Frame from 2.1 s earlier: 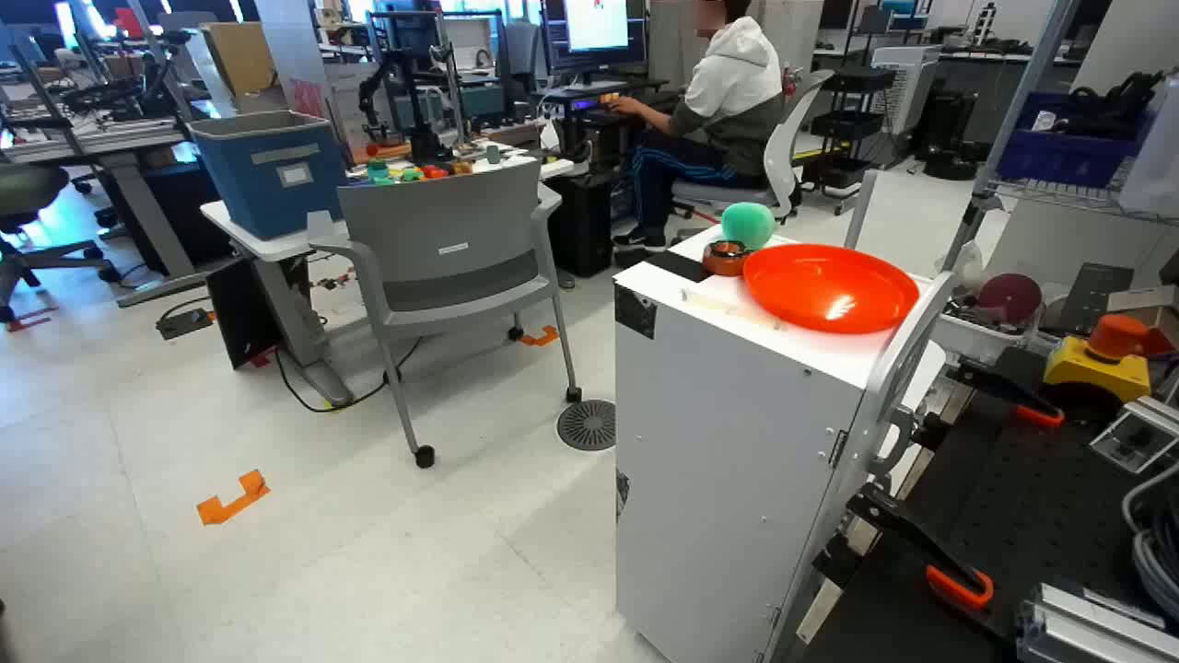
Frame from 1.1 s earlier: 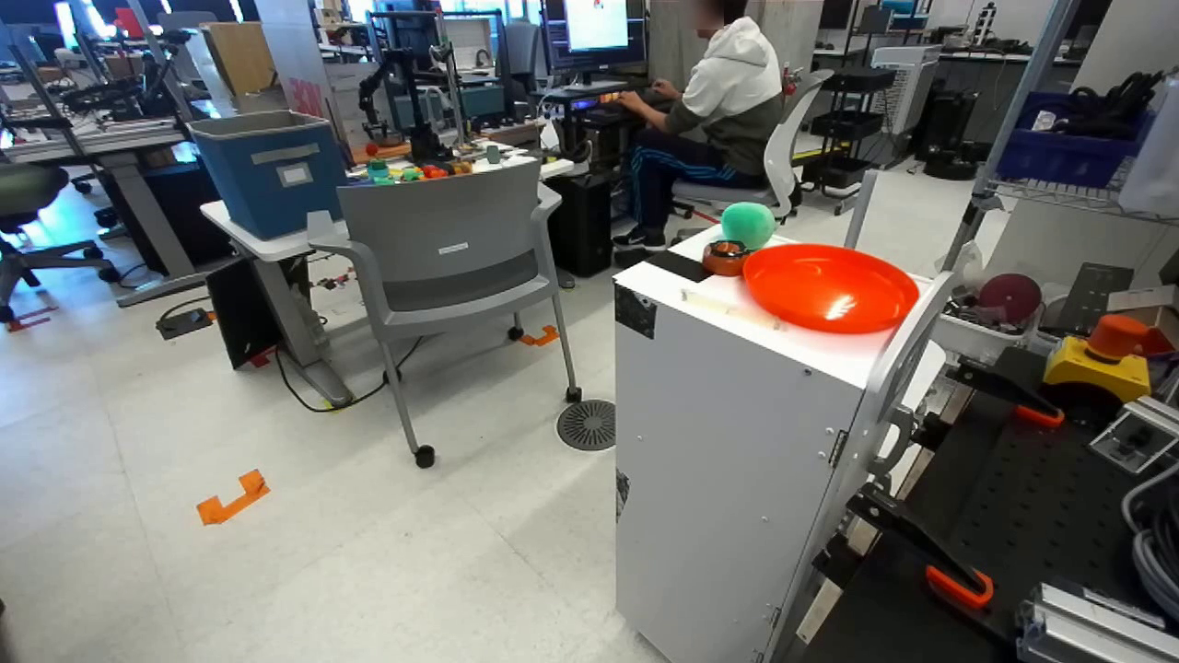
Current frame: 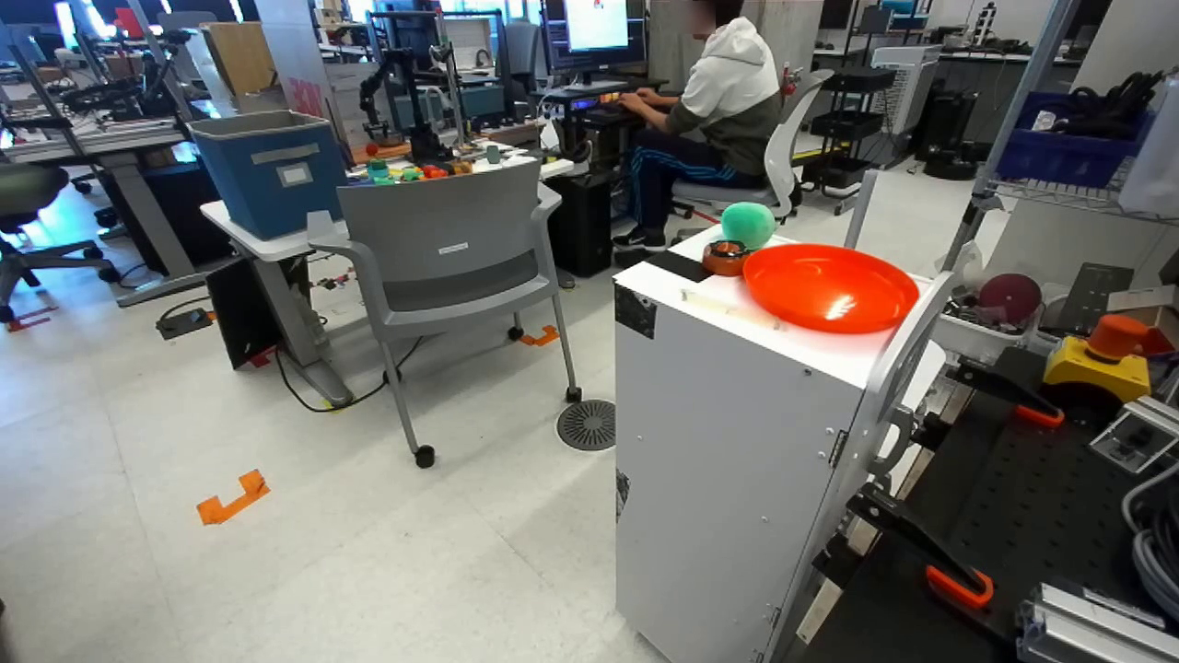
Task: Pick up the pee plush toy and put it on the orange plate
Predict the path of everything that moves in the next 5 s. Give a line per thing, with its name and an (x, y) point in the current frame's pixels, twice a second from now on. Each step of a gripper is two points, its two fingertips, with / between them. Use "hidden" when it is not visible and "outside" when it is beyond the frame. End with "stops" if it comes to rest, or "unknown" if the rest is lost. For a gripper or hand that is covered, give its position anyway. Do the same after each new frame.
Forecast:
gripper: outside outside outside outside (1166, 19)/outside outside outside outside outside outside outside

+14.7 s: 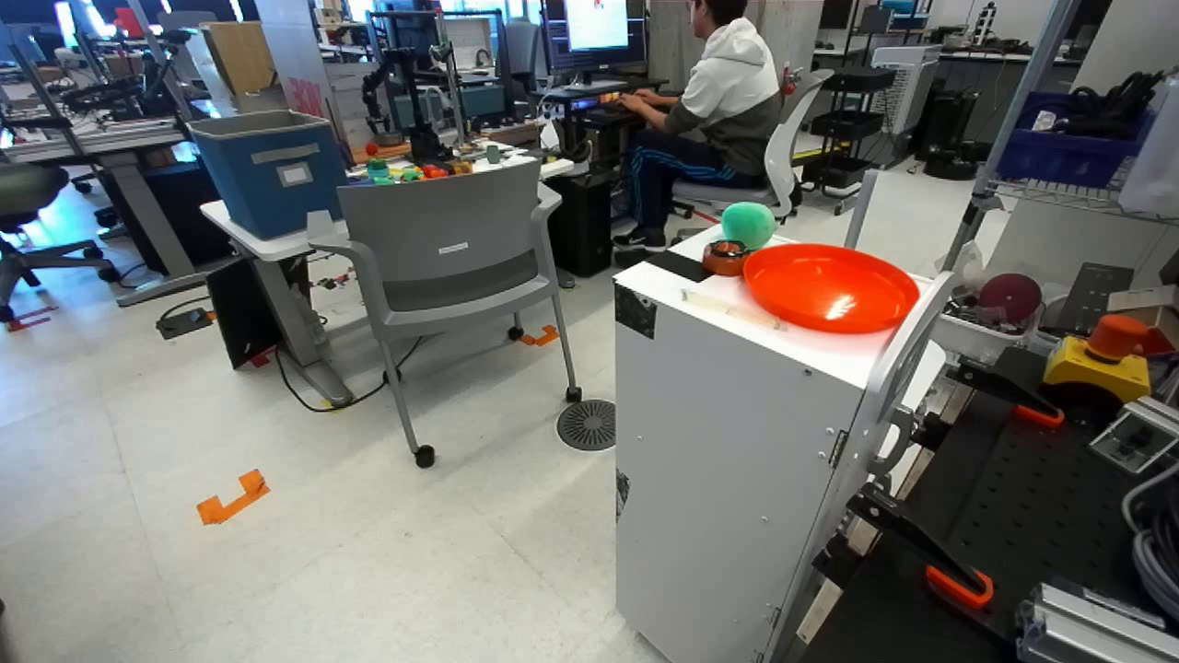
gripper: outside outside outside (802, 0)/(760, 7) (787, 4)/(749, 5) (786, 7)/(748, 5) (777, 15)/(740, 14) (775, 20)/(738, 20) (785, 48)/(750, 52) (796, 64)/(763, 72) (789, 63)/(758, 75)

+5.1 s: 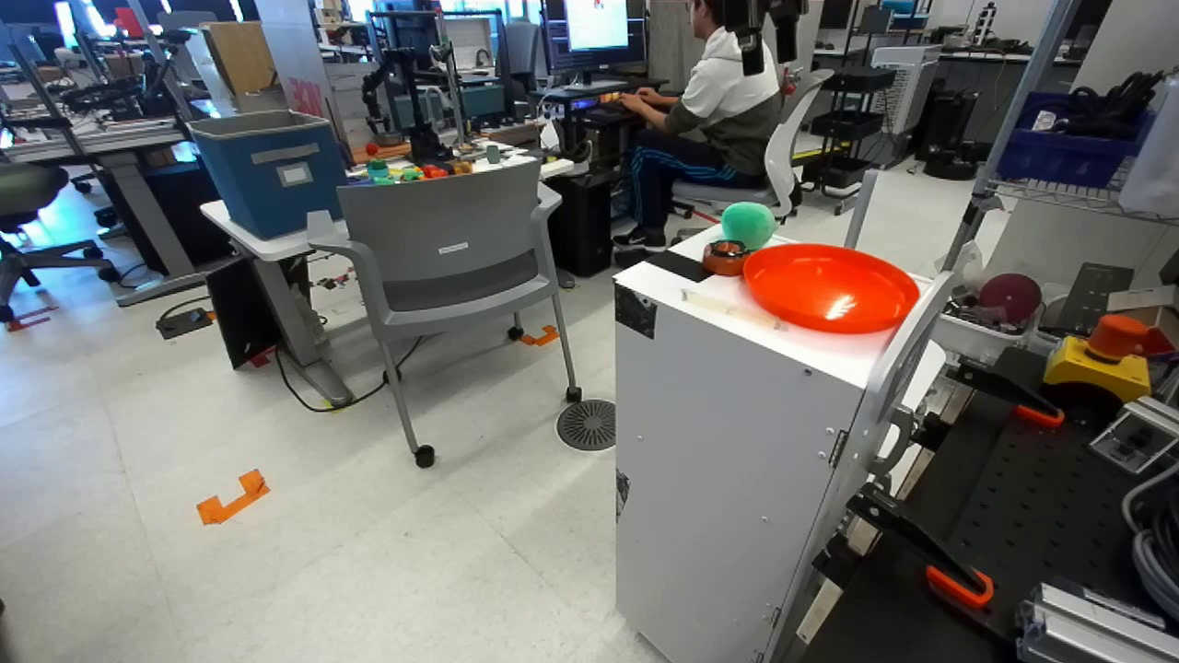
gripper: (788, 62)/(757, 75) (773, 59)/(742, 75) (771, 69)/(742, 89) (781, 78)/(755, 102) (787, 83)/(765, 107) (785, 81)/(766, 106) (779, 81)/(762, 106) (781, 91)/(774, 114) (785, 96)/(783, 116) (783, 92)/(764, 109) (777, 89)/(742, 92)

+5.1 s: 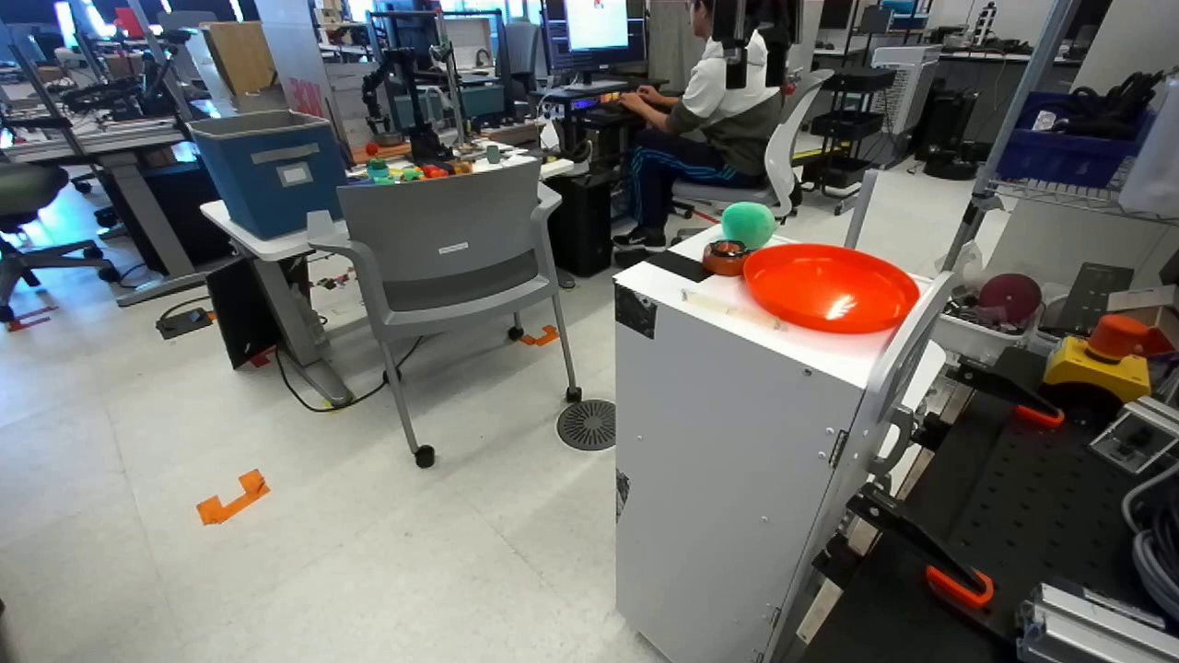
gripper: (775, 88)/(739, 91) (773, 93)/(733, 100) (780, 109)/(744, 123) (784, 115)/(749, 132) (786, 117)/(751, 133) (786, 118)/(751, 134) (784, 131)/(748, 149) (777, 145)/(741, 165) (775, 148)/(740, 169) (763, 172)/(732, 199) (755, 180)/(725, 210)

